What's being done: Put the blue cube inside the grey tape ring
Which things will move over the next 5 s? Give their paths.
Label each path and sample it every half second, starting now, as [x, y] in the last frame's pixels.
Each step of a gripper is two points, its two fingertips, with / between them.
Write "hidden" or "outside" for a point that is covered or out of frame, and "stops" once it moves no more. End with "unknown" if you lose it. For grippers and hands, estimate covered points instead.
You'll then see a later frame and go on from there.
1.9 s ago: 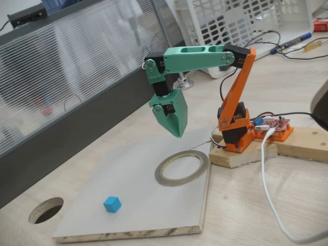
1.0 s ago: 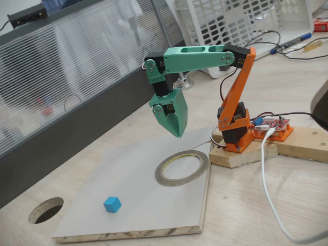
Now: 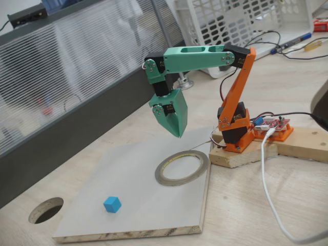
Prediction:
blue cube: [112, 204] [112, 204] [112, 204] [112, 204] [112, 204] [112, 204] [112, 204] [113, 204] [113, 204] [116, 202] [111, 189]
gripper: [181, 142]/[181, 142] [181, 143]/[181, 142] [185, 155]/[185, 154] [157, 181]/[157, 180] [131, 192]/[131, 192] [132, 193]/[133, 186] [129, 188]/[134, 163] [130, 207]/[135, 180] [126, 209]/[132, 182] [122, 217]/[124, 208] [117, 215]/[119, 210]

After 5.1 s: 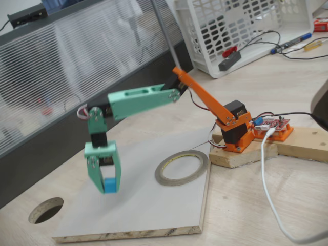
blue cube: [110, 186] [149, 151] [180, 155] [179, 155] [178, 156] [176, 161] [175, 163] stops
gripper: [110, 206]/[112, 202] [148, 167]/[150, 163] [182, 168]/[184, 164] [183, 168]/[184, 164] [183, 168]/[184, 164] [184, 168]/[187, 159] [187, 166]/[191, 150] [186, 145]/[190, 131] [188, 138]/[191, 125] [183, 139]/[183, 138] [177, 128]/[178, 128]

